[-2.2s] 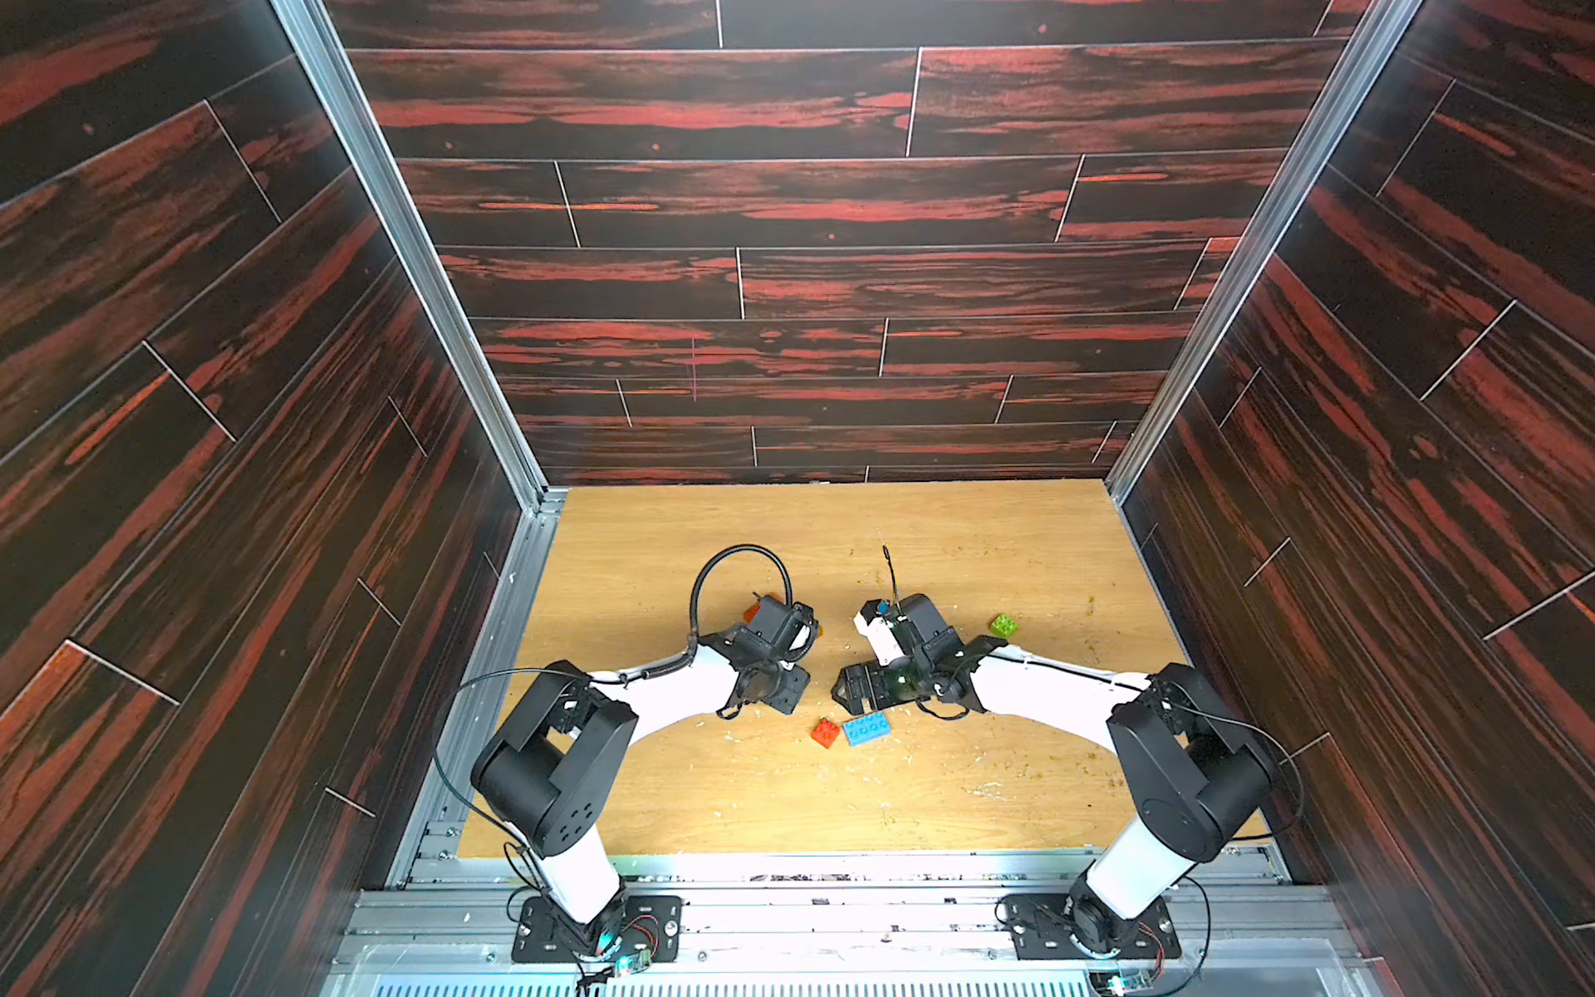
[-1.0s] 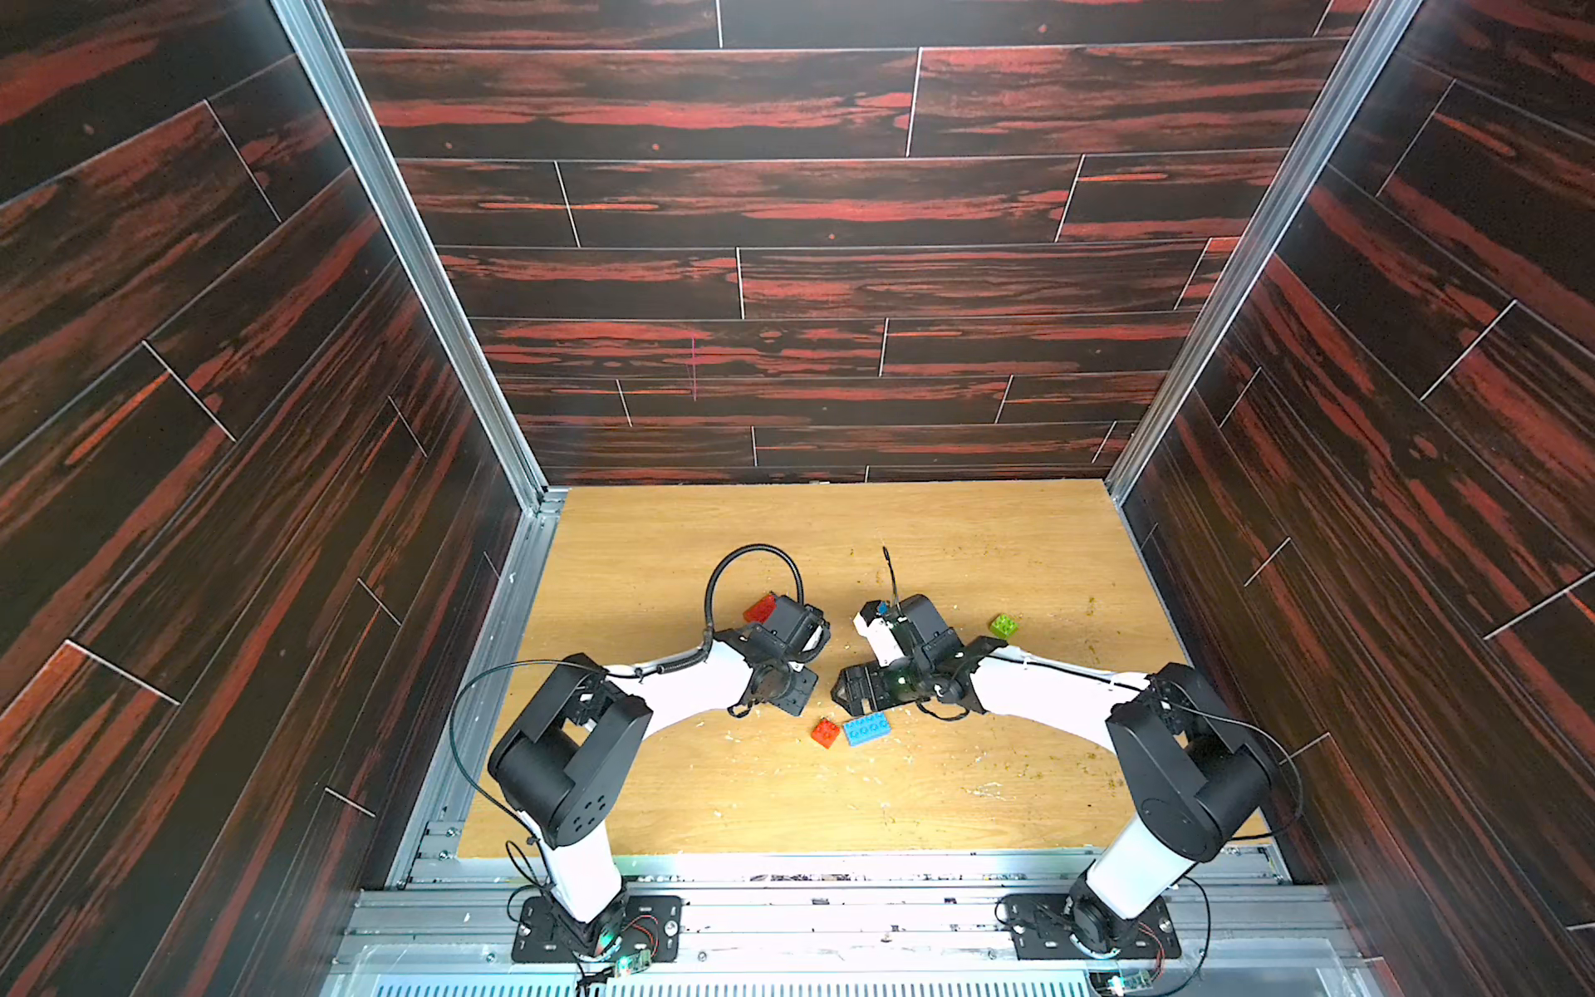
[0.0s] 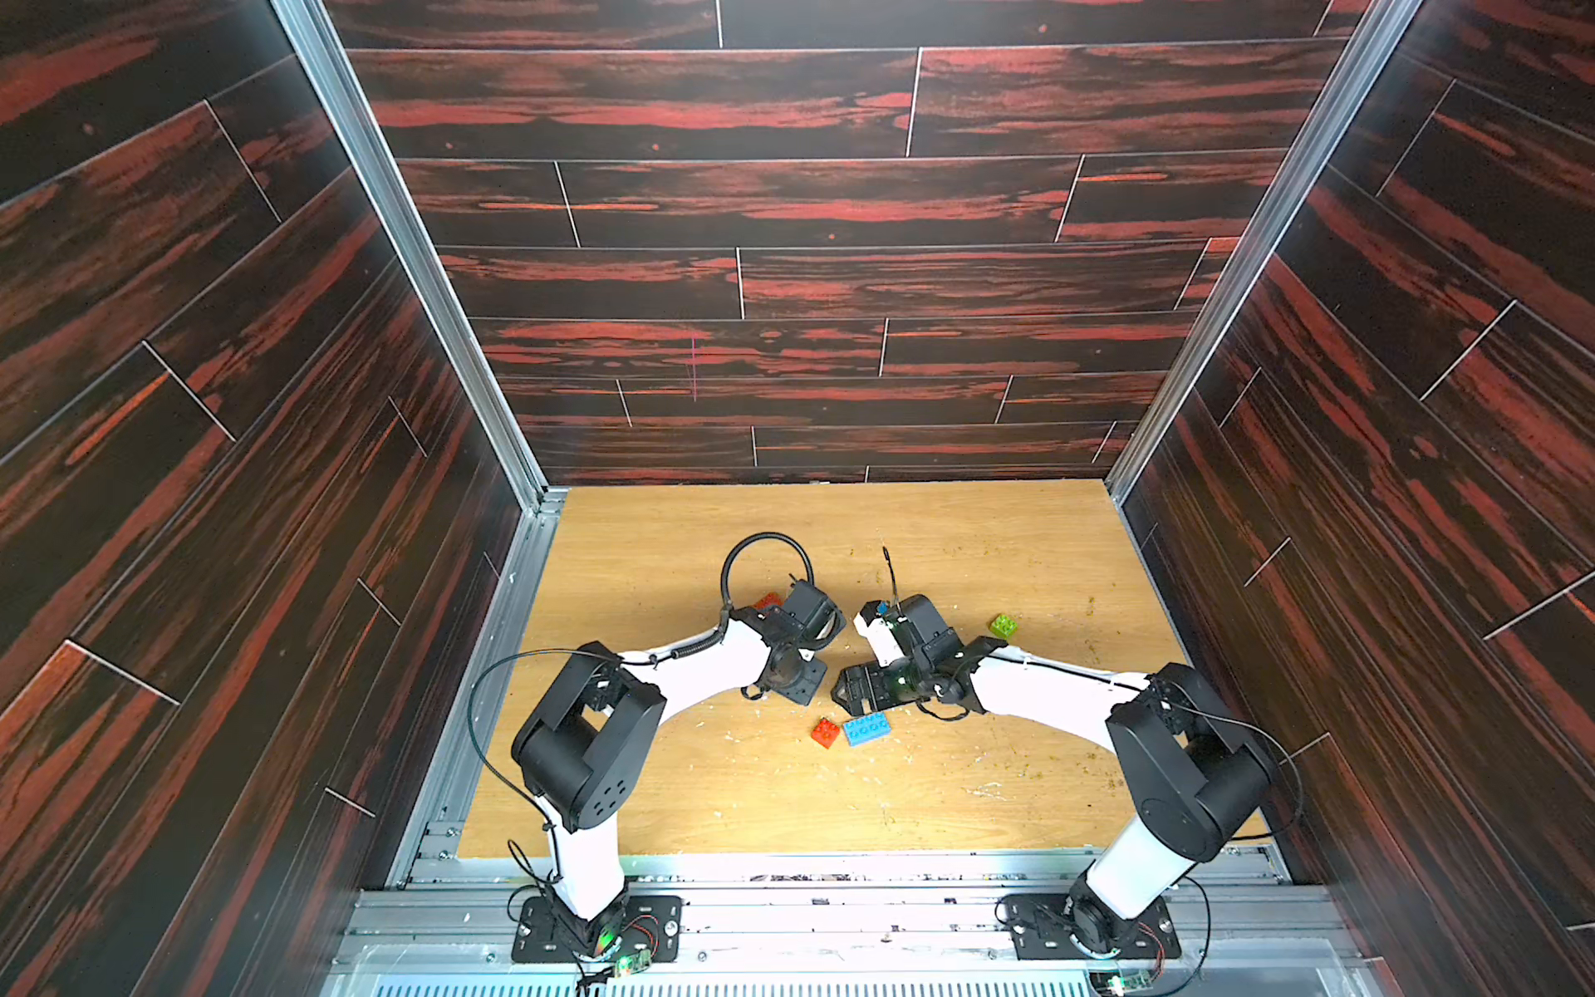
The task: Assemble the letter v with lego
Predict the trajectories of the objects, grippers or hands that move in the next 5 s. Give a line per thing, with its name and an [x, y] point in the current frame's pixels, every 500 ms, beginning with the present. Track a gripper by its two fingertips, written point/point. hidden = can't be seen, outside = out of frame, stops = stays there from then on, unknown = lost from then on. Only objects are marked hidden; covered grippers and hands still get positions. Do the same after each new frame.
robot's left gripper: [788, 676]/[807, 686] [783, 668]/[812, 683] [776, 675]/[813, 693] [781, 674]/[817, 693] [787, 671]/[817, 686] [794, 669]/[818, 681] [794, 670]/[818, 682] [794, 672]/[814, 681] [788, 676]/[805, 685] [755, 612]/[773, 619] [744, 618]/[761, 624]
robot's right gripper: [833, 696]/[879, 685] [834, 695]/[882, 684] [838, 697]/[886, 687] [840, 698]/[889, 688] [840, 698]/[889, 688] [839, 697]/[888, 687] [839, 699]/[888, 689] [839, 699]/[887, 689] [833, 692]/[880, 679] [820, 680]/[865, 658] [805, 665]/[849, 637]

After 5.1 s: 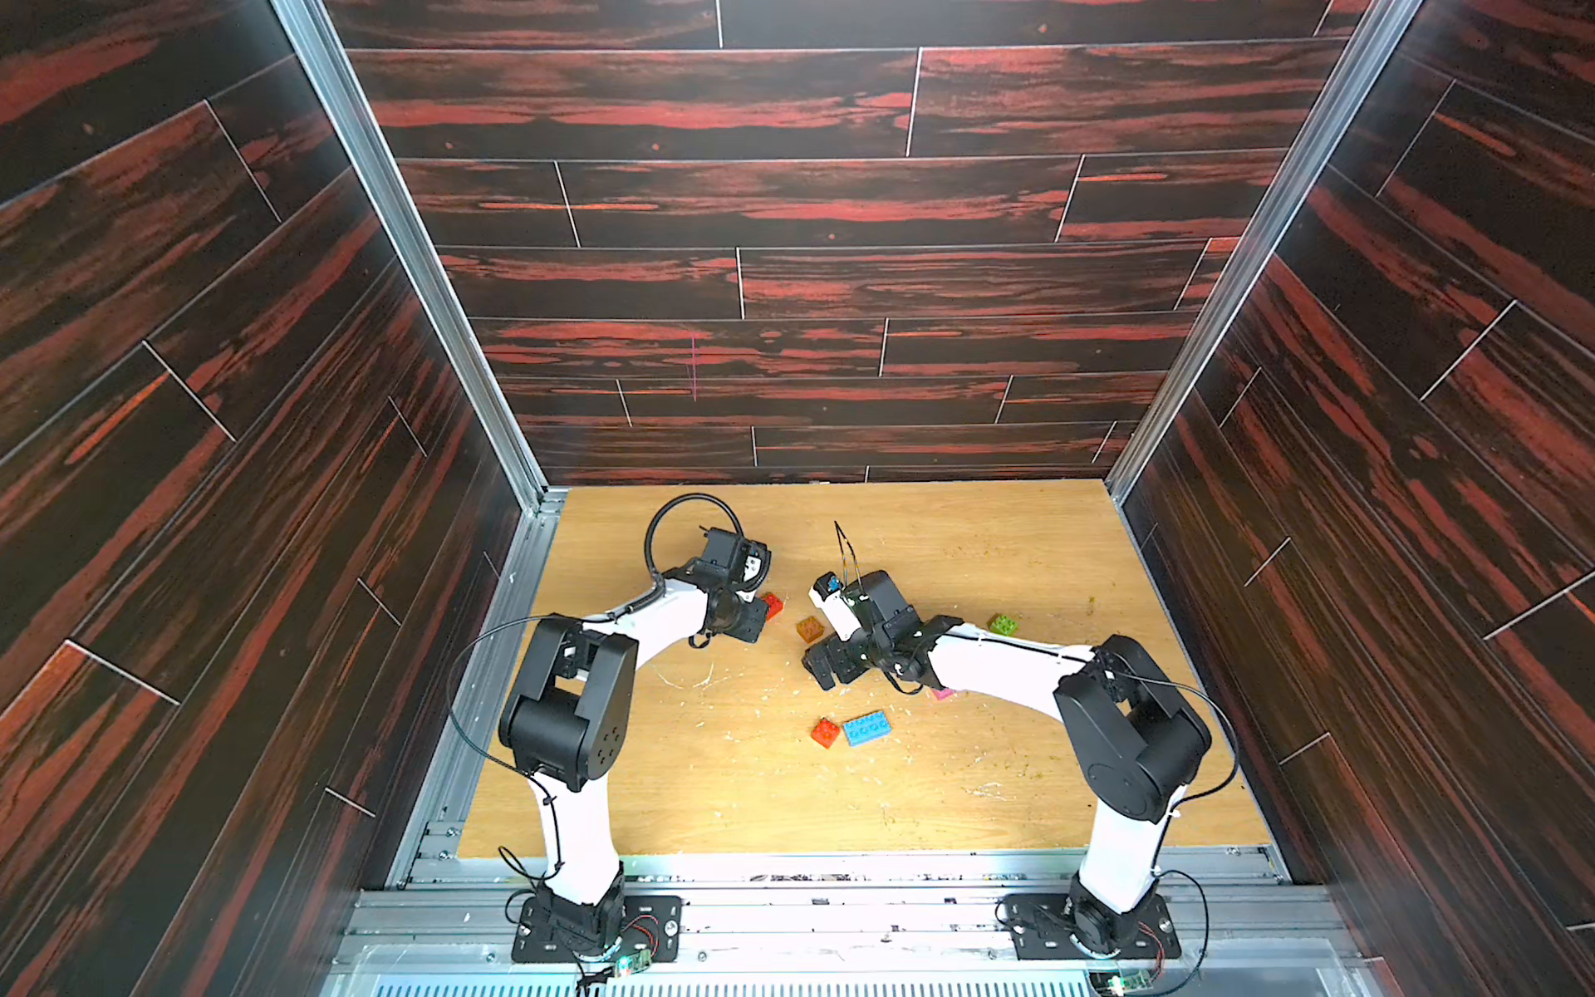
long red lego brick: [763, 608] [764, 609] [765, 610] [765, 614] [766, 622] [767, 630] [768, 633] hidden hidden [795, 631] [810, 631]
robot's left gripper: [742, 617]/[759, 623] [741, 612]/[758, 618] [741, 609]/[758, 615] [745, 618]/[762, 623] [749, 630]/[766, 635] [748, 630]/[763, 639] [747, 635]/[762, 645] [748, 638]/[764, 646] [770, 653]/[788, 658] [773, 653]/[791, 659] [799, 653]/[816, 662]
robot's right gripper: [804, 663]/[847, 635] [803, 667]/[846, 638] [803, 671]/[847, 643] [805, 673]/[849, 645] [805, 673]/[849, 645] [807, 673]/[851, 645] [808, 675]/[853, 647] [808, 675]/[853, 648] [817, 673]/[864, 649] [830, 669]/[878, 651] [850, 670]/[899, 658]

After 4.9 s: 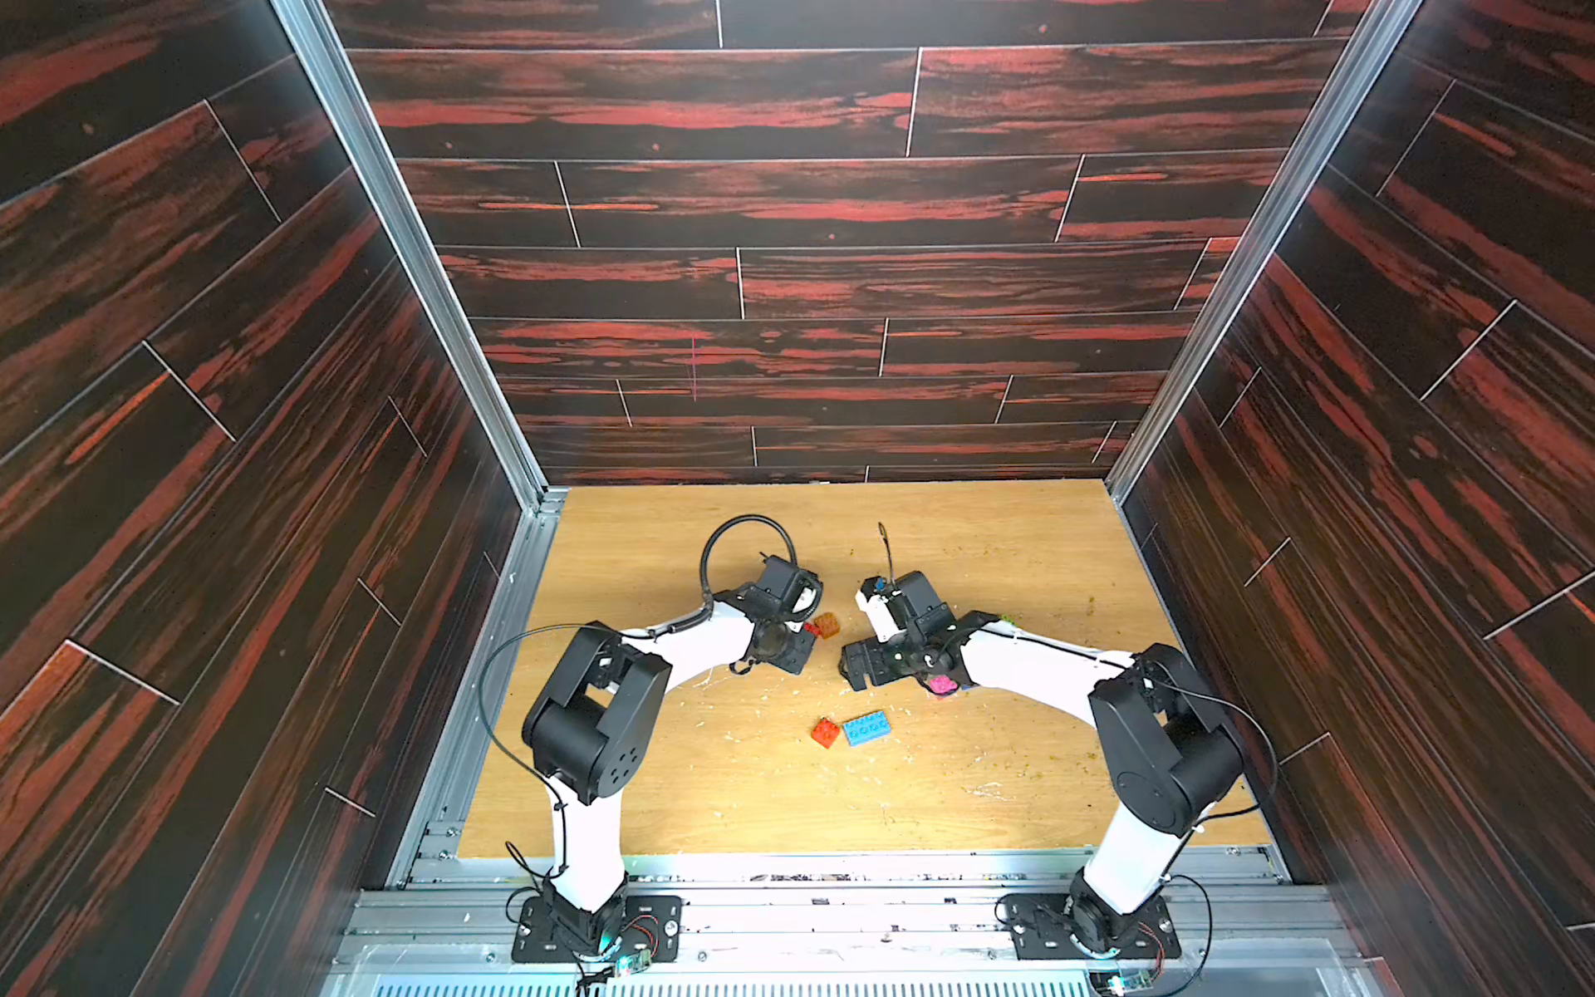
long red lego brick: [805, 631] [832, 633] [830, 633] [830, 633] hidden hidden hidden [830, 648] hidden hidden [832, 648]
robot's left gripper: [788, 652]/[806, 660] [809, 652]/[824, 664] [806, 654]/[821, 665] [807, 656]/[823, 666] [810, 657]/[825, 669] [809, 660]/[822, 672] [807, 664]/[822, 675] [808, 670]/[823, 682] [806, 667]/[820, 680] [811, 645]/[833, 662] [791, 659]/[831, 683]

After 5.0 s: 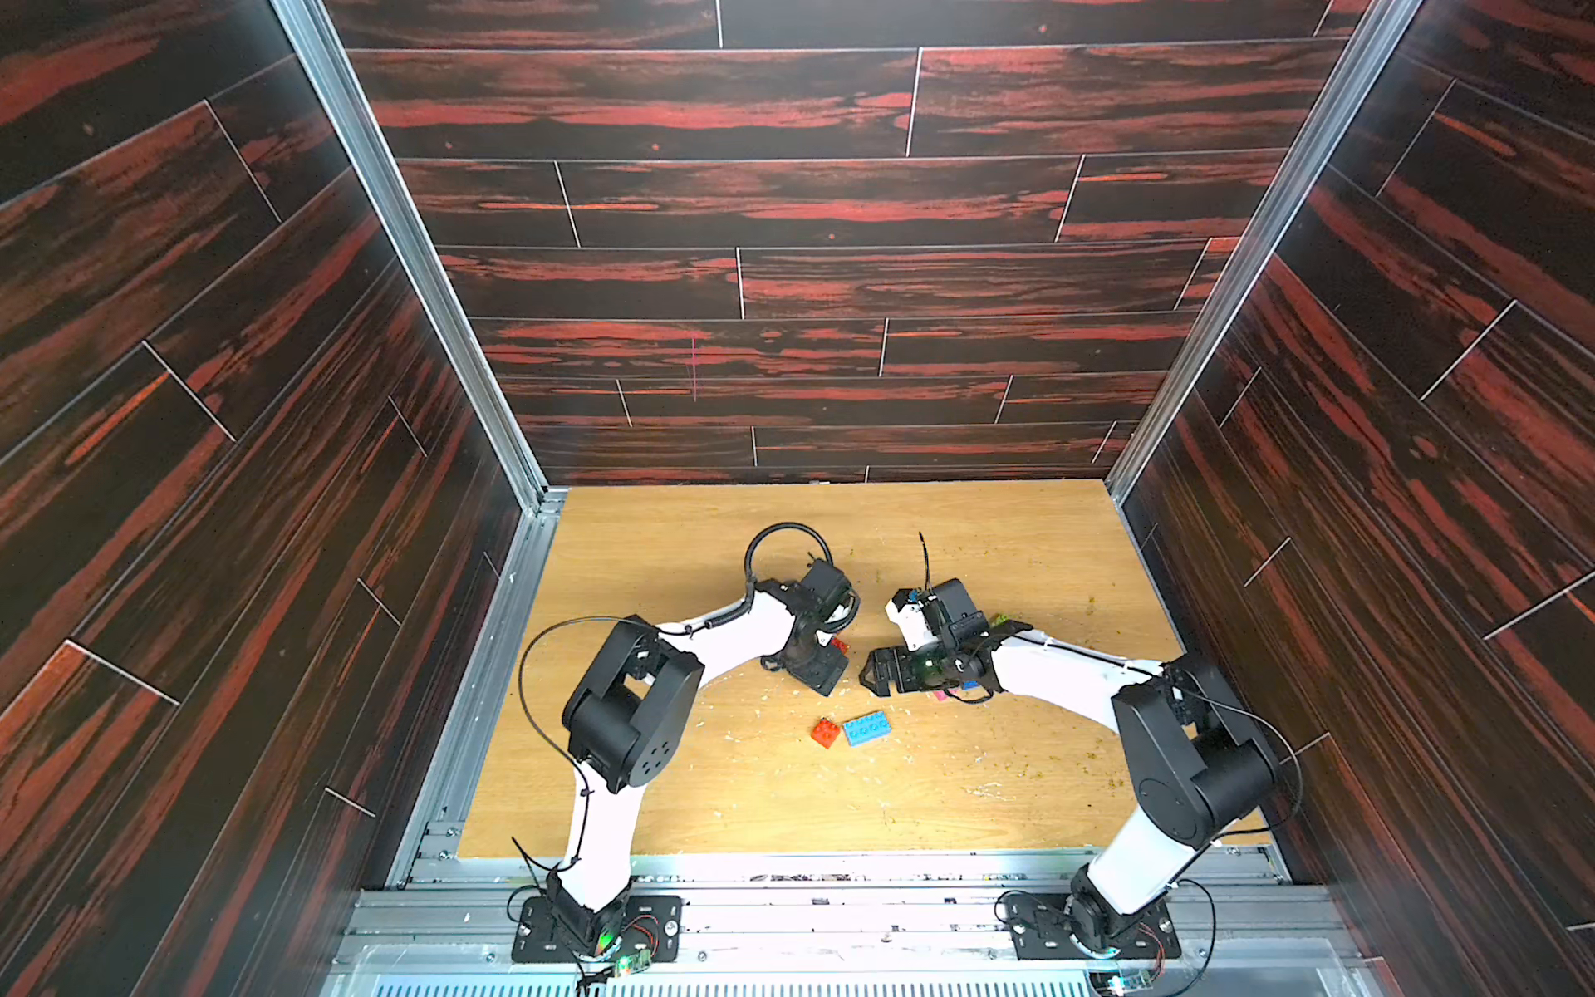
long red lego brick: [832, 648] [825, 645] [799, 631] [769, 622] [758, 616] stops
robot's left gripper: [791, 659]/[831, 683] [788, 655]/[828, 676] [753, 639]/[794, 655] [714, 634]/[758, 647] [692, 617]/[738, 628] [688, 608]/[736, 616] [685, 604]/[732, 611] [678, 606]/[727, 610] [671, 618]/[721, 620] [666, 619]/[722, 621] [654, 616]/[711, 616]
robot's right gripper: [861, 679]/[908, 675] [863, 680]/[911, 676] [863, 682]/[911, 678] [859, 675]/[907, 670] [843, 691]/[891, 678] [822, 732]/[868, 703] [816, 743]/[857, 712] [805, 746]/[844, 713] stops

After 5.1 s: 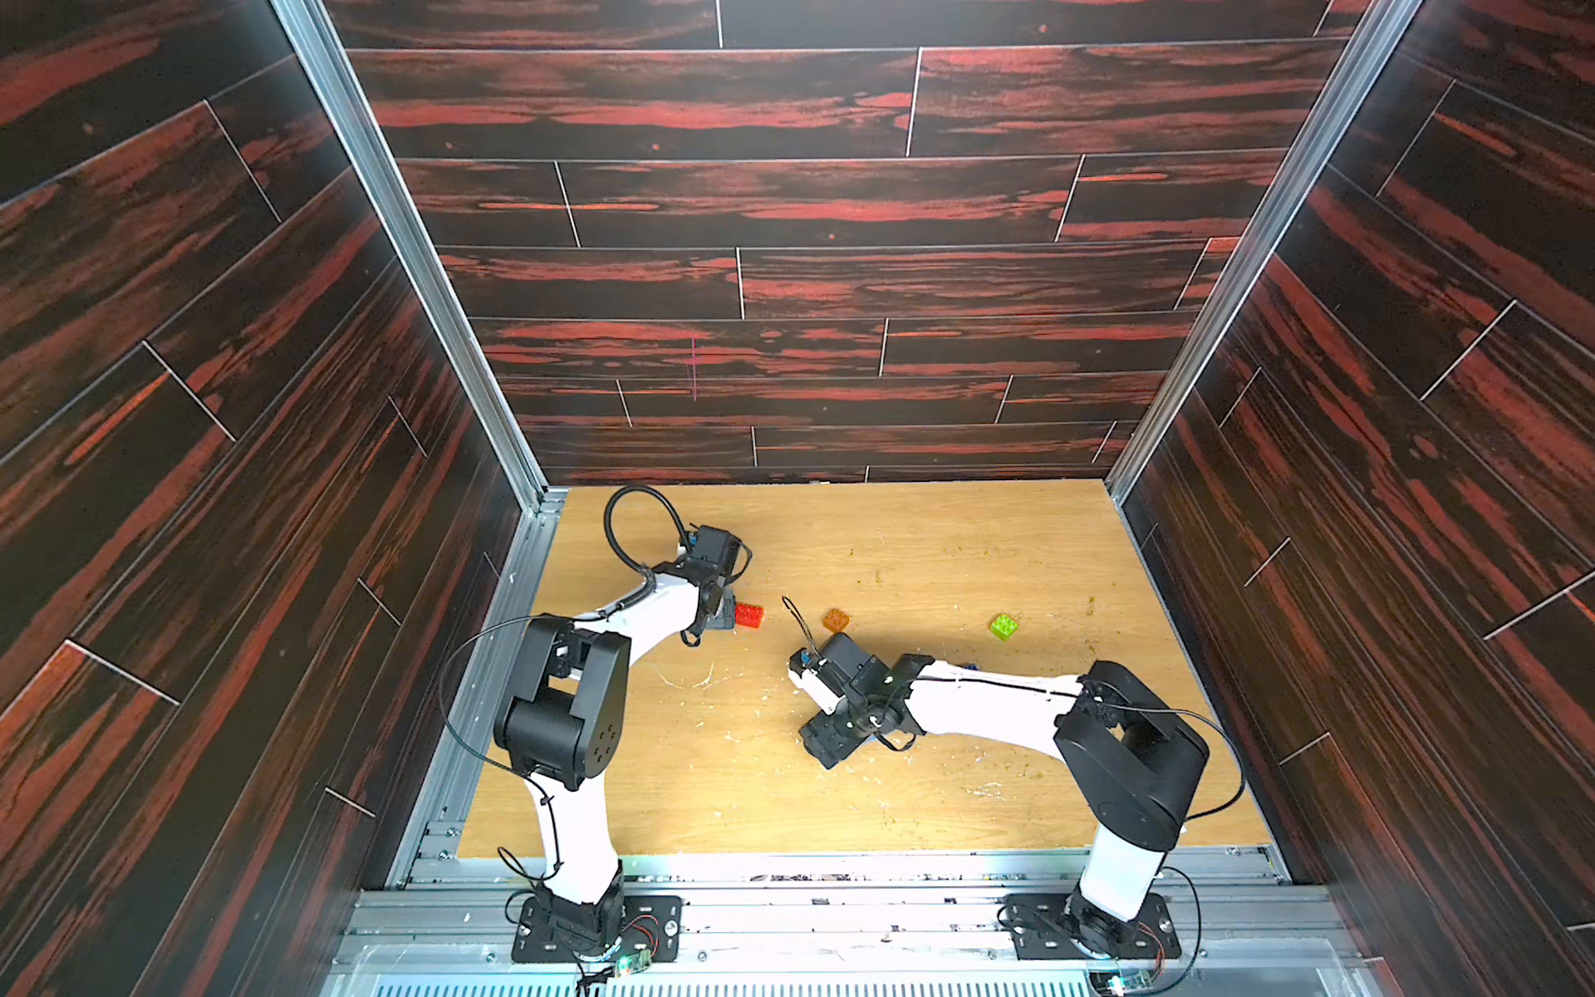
robot's left gripper: [653, 610]/[709, 611] [650, 618]/[707, 616] [644, 627]/[703, 619] [647, 630]/[708, 622] [649, 633]/[710, 624] [666, 656]/[727, 646] [667, 666]/[727, 654] [668, 667]/[729, 655] [671, 666]/[732, 654] [679, 669]/[739, 659] [696, 671]/[755, 663]
robot's right gripper: [808, 750]/[843, 718] [814, 753]/[840, 727] [815, 748]/[835, 728] [806, 753]/[839, 722] [805, 755]/[846, 720] [815, 750]/[845, 723] [818, 749]/[840, 727] [817, 746]/[832, 731] [825, 737]/[839, 724] [837, 654]/[852, 645] [845, 629]/[858, 619]

